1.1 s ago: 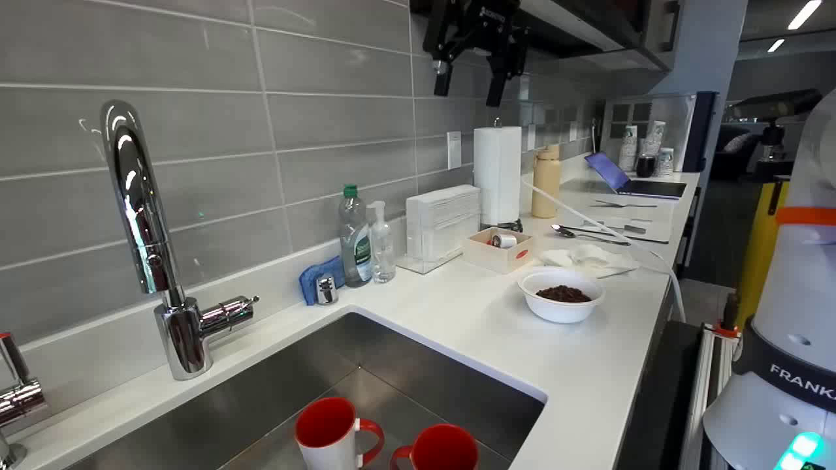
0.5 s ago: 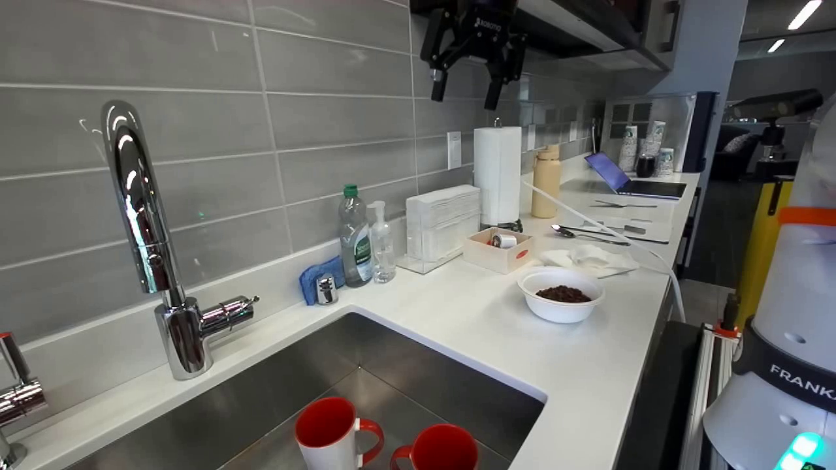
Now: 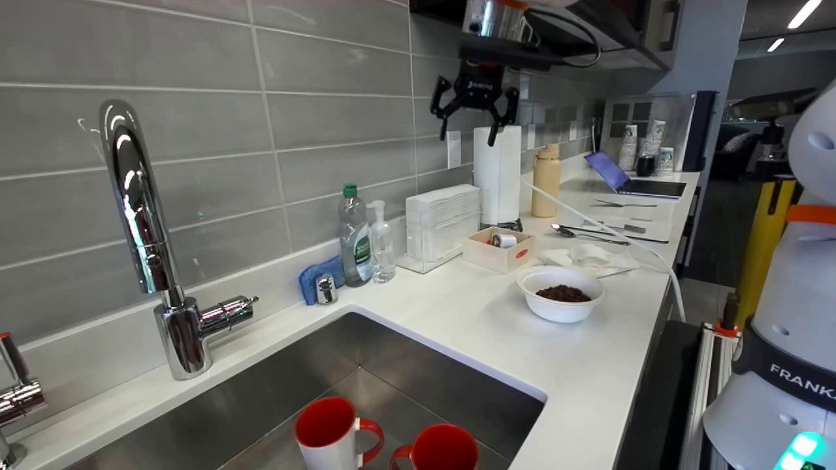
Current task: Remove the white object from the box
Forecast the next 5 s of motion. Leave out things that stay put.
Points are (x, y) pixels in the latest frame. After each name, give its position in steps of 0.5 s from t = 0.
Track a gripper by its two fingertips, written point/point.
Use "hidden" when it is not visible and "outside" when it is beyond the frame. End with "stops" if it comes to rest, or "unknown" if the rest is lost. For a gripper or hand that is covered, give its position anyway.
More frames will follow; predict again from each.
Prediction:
white coffee pod: (504, 242) (504, 242) (504, 242) (503, 241) (500, 237) (496, 232) (492, 227) (487, 223) (483, 220) (485, 234) hidden
gripper: (489, 145)/(445, 140) (507, 185)/(468, 181) (520, 212)/(486, 207) (520, 236)/(489, 229) (515, 249)/(495, 243) (513, 244)/(501, 241) (506, 235)/(495, 232) (498, 195)/(485, 194) (494, 204)/(481, 205) (500, 227)/(485, 227) (498, 247)/(484, 246)

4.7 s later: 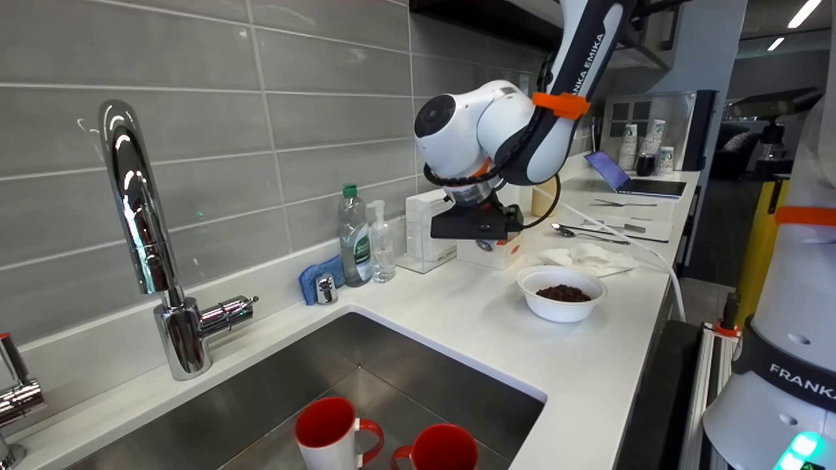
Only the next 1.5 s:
gripper: (501, 234)/(487, 233) (497, 251)/(483, 250) (500, 260)/(486, 259) (503, 258)/(479, 258)

